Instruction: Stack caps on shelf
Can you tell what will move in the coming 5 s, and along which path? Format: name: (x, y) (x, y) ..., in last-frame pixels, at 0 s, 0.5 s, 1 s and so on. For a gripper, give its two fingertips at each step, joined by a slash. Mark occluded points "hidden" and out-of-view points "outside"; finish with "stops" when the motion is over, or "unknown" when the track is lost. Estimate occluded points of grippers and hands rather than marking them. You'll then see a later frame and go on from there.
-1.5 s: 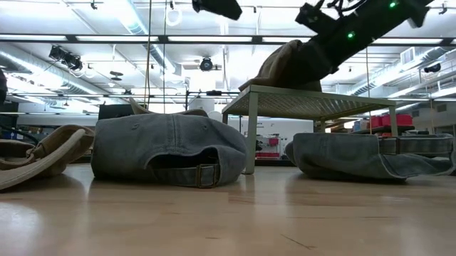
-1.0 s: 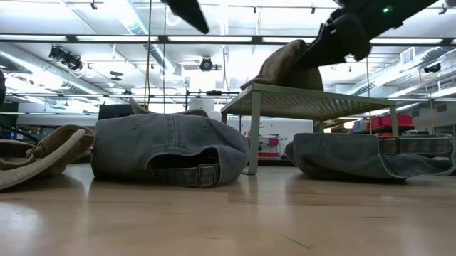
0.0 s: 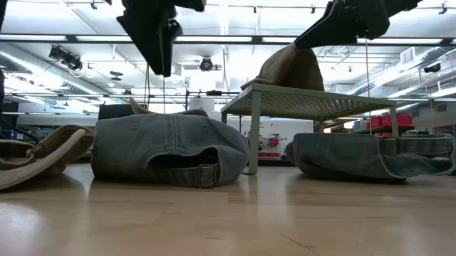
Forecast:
brown cap: (170, 132) (172, 133) (175, 134) (181, 134) (183, 134) (176, 109) (206, 53) (244, 28) (264, 14) (268, 14) (269, 21)
gray denim cap: (168, 150) (171, 150) (173, 150) (180, 150) (182, 150) (187, 152) (242, 154) (260, 155) stops
robot's left gripper: (164, 75)/(156, 72) (137, 75)/(125, 83) (133, 102)/(122, 112) (156, 101)/(146, 112) (163, 112)/(153, 121) (160, 93)/(159, 94) outside outside outside outside outside
robot's right gripper: (297, 45)/(297, 42) (297, 44)/(297, 41) (295, 41)/(296, 39) (295, 39)/(295, 38) (295, 39)/(295, 38) (294, 38)/(295, 37) (288, 14)/(288, 18) outside outside outside (283, 9)/outside

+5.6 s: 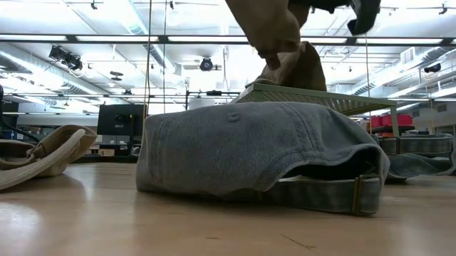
brown cap: (269, 16) hidden hidden hidden (350, 4) (309, 9) (275, 1) (275, 13) (276, 47) (271, 55) (269, 60)
robot's right gripper: outside outside outside outside outside outside outside outside (264, 10)/(264, 10) (264, 24)/(264, 24) (263, 33)/(263, 33)

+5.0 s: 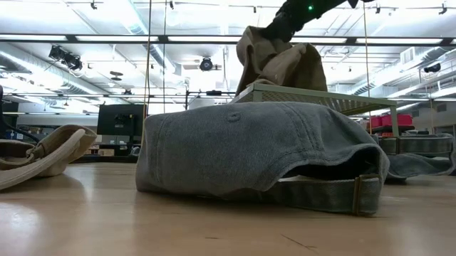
brown cap: (269, 60) (280, 54) (285, 52) (290, 50) (290, 52) (289, 51) (288, 49) (288, 49) (288, 50) stops
robot's left gripper: outside outside outside outside outside outside outside outside (250, 34)/(261, 27) (246, 61)/(256, 55) (252, 62)/(262, 54)
robot's right gripper: (263, 33)/(263, 33) (282, 24)/(282, 24) (295, 27)/(295, 26) (295, 22)/(295, 22) (296, 29)/(296, 29) (298, 19)/(295, 25) outside (297, 4)/(297, 5) (285, 56)/(285, 56) (280, 41)/(280, 41) (286, 37)/(286, 37)

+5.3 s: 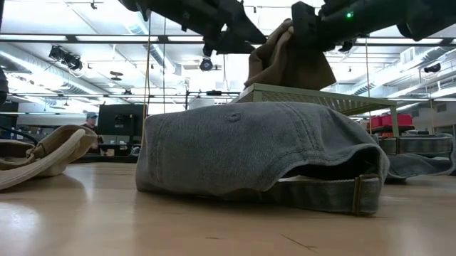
robot's left gripper: (255, 52)/(265, 42) (237, 52)/(245, 45) (241, 70)/(251, 66) (250, 61)/(257, 53) (241, 47)/(246, 36) (237, 52)/(241, 41) (228, 52)/(231, 40) (224, 48)/(224, 34) (223, 46)/(223, 30) (190, 60)/(184, 36) (148, 44)/(134, 27)
robot's right gripper: (286, 44)/(286, 44) (296, 47)/(296, 47) (290, 47)/(291, 47) (289, 44)/(289, 44) (292, 43)/(298, 46) (311, 50)/(314, 57) (326, 64)/(326, 70) (325, 61)/(322, 64) (324, 46)/(321, 49) (348, 21)/(337, 33) outside

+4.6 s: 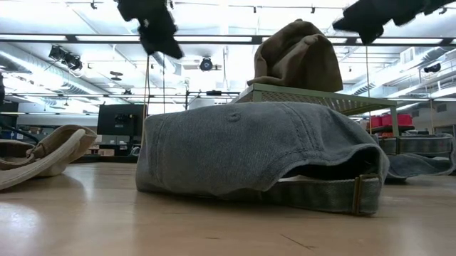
brown cap: (41, 157) (41, 157) (41, 157) (41, 157) (41, 157) (41, 157) (41, 157) (41, 157) (42, 158) (50, 145) (84, 99)
robot's left gripper: (177, 57)/(170, 32) (139, 38)/(124, 20) (128, 31)/(111, 12) (116, 31)/(96, 9) (115, 32)/(96, 10) (97, 50)/(75, 31) (12, 63)/outside outside outside outside (85, 32)/(83, 31)
robot's right gripper: (343, 14)/(334, 25) outside outside outside outside outside outside outside outside outside outside

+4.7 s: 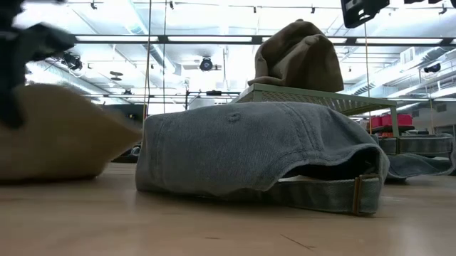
brown cap: (56, 135) (102, 74) hidden hidden hidden hidden hidden hidden hidden hidden hidden
robot's left gripper: (26, 121)/(24, 121) outside outside outside outside outside outside outside outside outside outside

